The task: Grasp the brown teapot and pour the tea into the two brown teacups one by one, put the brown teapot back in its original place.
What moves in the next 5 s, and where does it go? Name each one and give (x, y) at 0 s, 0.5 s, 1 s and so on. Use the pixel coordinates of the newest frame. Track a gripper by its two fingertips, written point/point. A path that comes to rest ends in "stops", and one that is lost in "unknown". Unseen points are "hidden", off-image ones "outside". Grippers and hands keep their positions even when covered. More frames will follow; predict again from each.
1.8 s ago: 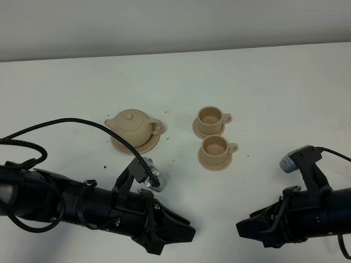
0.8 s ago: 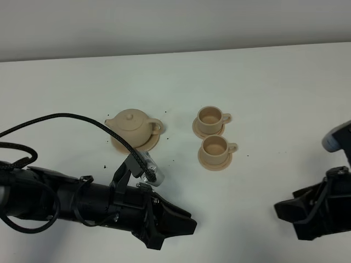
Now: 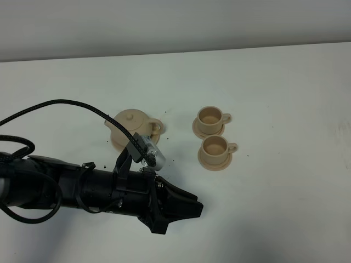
left gripper: (202, 210)/(197, 201) (204, 202)/(199, 193) (207, 193)/(201, 184) (209, 185)/(203, 176) (191, 162)/(187, 154) (171, 139)/(169, 131) (156, 119)/(156, 111) (163, 119)/(164, 110) (167, 125)/(170, 117) (168, 130)/(172, 122) (165, 137)/(170, 129)

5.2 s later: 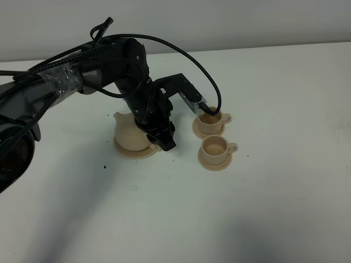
brown teapot: (135, 132) (135, 135) (132, 137) (130, 136) (129, 135) (127, 132) stops
large brown saucer: (138, 140) (138, 142) (135, 144) (134, 143) (132, 141) (130, 139) stops
left gripper: (163, 141)/(169, 133) (155, 149)/(164, 142) (141, 155)/(152, 148) (138, 154)/(149, 148) (135, 153)/(146, 147) (130, 151)/(142, 145) (140, 151)/(150, 144) (147, 134)/(156, 126) (129, 130)/(146, 132) (117, 138)/(134, 142) (105, 144)/(122, 148)

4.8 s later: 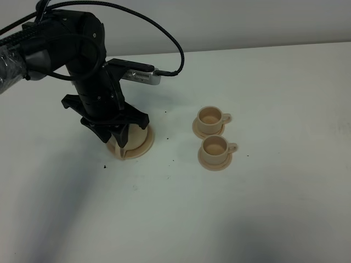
brown teapot: (127, 132) (127, 132) (127, 132) (127, 132) (127, 132) (127, 132) (127, 132) (127, 132) (127, 132) (126, 130) (134, 125)
left gripper: (105, 142)/(122, 147) (105, 146)/(122, 150) (106, 149)/(122, 153) (107, 151)/(123, 155) (107, 150)/(123, 154) (108, 149)/(123, 153) (109, 148)/(122, 151) (110, 148)/(120, 151) (110, 148)/(118, 151) (108, 145)/(115, 147) (116, 137)/(121, 137)

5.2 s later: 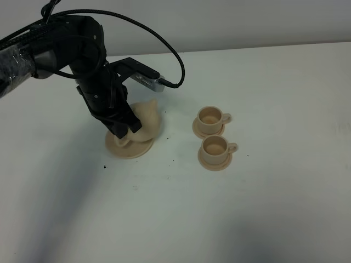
brown teapot: (139, 122) (156, 102) (167, 103) (173, 96) (178, 95) (182, 94) (179, 94) (180, 93) (182, 92) (185, 91) (187, 90)
left gripper: (123, 133)/(126, 133) (132, 110)/(134, 106) (144, 110)/(144, 105) (150, 101)/(150, 96) (157, 96)/(156, 92) (160, 94)/(159, 90) (158, 91)/(158, 86) (159, 88)/(160, 84) (163, 86)/(163, 82) (166, 84)/(166, 79) (169, 81)/(170, 76)

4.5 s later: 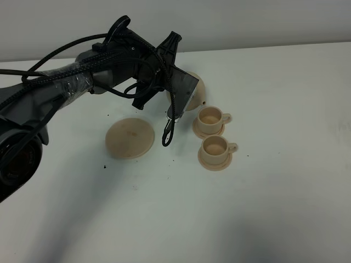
brown teapot: (185, 91) (187, 90) (190, 89) (192, 88) (195, 86) (195, 86) (196, 85) (197, 85) (198, 83) (200, 81) (201, 79)
left gripper: (166, 84)/(166, 79) (169, 81)/(170, 76) (172, 78)/(173, 73) (176, 75)/(176, 70) (179, 73)/(180, 68) (181, 72)/(181, 67) (182, 70)/(183, 66) (183, 69)/(184, 65) (185, 67)/(186, 62) (187, 64)/(188, 60) (189, 62)/(189, 58)

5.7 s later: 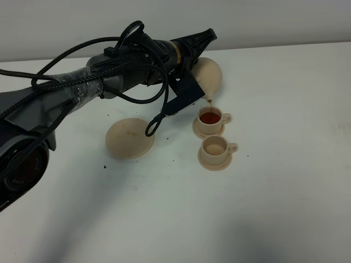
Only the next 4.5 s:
brown teapot: (202, 78) (202, 78) (202, 78) (201, 80) (201, 82) (200, 84) (188, 81) (179, 99) (170, 117) (171, 116)
left gripper: (190, 61)/(191, 56) (190, 61)/(191, 56) (190, 61)/(191, 56) (189, 64)/(189, 59) (187, 67)/(187, 62) (185, 69)/(185, 65) (170, 72)/(171, 67) (159, 95)/(160, 91) (147, 118)/(149, 114) (147, 118)/(148, 114)

